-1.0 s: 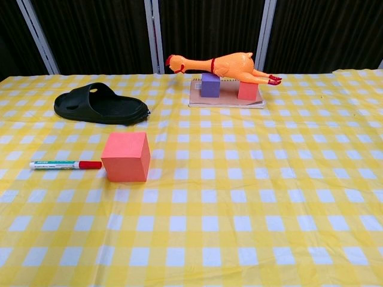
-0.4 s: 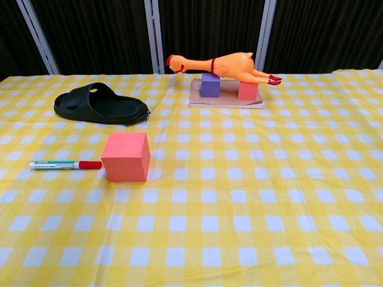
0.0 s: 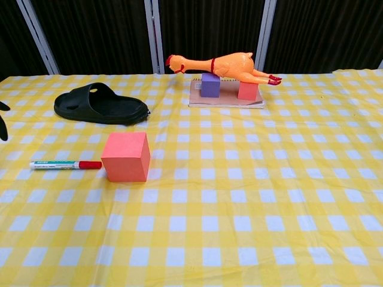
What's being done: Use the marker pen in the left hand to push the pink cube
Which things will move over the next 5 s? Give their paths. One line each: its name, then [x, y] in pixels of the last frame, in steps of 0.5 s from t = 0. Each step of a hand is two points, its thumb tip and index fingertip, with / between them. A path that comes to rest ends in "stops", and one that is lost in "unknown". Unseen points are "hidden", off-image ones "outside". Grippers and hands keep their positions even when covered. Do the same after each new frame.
marker pen with red cap: [66, 165] [66, 165] [66, 165] [64, 164] [86, 160] [130, 162] [129, 160] [147, 165] [180, 164] [186, 163] [197, 166]
large pink cube: [126, 157] [126, 157] [126, 157] [126, 157] [135, 157] [182, 162] [187, 163] [201, 164] [236, 167] [248, 169] [254, 169]
five-fingered robot hand: [0, 163]/[5, 139] [36, 166]/[44, 149] [51, 175]/[57, 161] [49, 171]/[53, 160] [73, 165]/[75, 156] [117, 167]/[119, 158] [115, 164]/[117, 155] [133, 170]/[135, 160] [166, 168]/[167, 158] [171, 167]/[171, 158] [182, 170]/[183, 160]

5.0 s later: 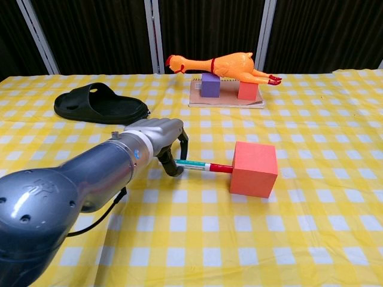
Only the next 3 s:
marker pen with red cap: [197, 166] [236, 170] [226, 158] [138, 136] [66, 153] [57, 176] [57, 176]
large pink cube: [254, 169] [297, 174] [299, 178] stops
five-fingered robot hand: [182, 170]/[183, 160] [218, 176]/[220, 166] [210, 163]/[211, 154] [122, 139]/[126, 129] [49, 156]/[57, 140] [34, 173]/[57, 131] outside

